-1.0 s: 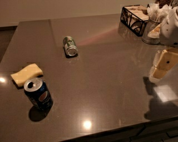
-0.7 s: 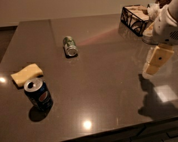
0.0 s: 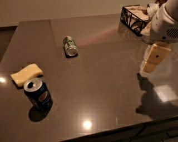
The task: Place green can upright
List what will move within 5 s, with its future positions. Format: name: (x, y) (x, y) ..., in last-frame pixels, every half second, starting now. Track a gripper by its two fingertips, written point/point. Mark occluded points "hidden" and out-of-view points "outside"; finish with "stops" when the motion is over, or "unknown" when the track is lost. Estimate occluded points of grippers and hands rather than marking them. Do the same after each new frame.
robot gripper: (143, 75)/(141, 33) (123, 68)/(124, 30) (102, 59)/(111, 28) (87, 51)/(107, 27) (75, 44)/(103, 27) (68, 43)/(97, 28) (61, 44)/(89, 30) (56, 46)/(83, 33) (56, 47)/(80, 36) (64, 45)/(75, 38) (65, 42)/(76, 35)

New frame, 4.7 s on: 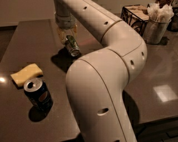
green can: (72, 46) (73, 44) (74, 45) (75, 46) (76, 48) (80, 44) (83, 41) (87, 39) (89, 42) (92, 44) (92, 45)
robot gripper: (64, 44)/(75, 37) (65, 41)/(76, 34) (66, 42)/(76, 34) (68, 43)/(76, 35) (70, 45)/(76, 36) (74, 42)/(82, 33) (79, 39)/(87, 29) (84, 38)/(92, 28) (87, 40)/(95, 30) (89, 43)/(97, 33) (88, 47)/(101, 30)

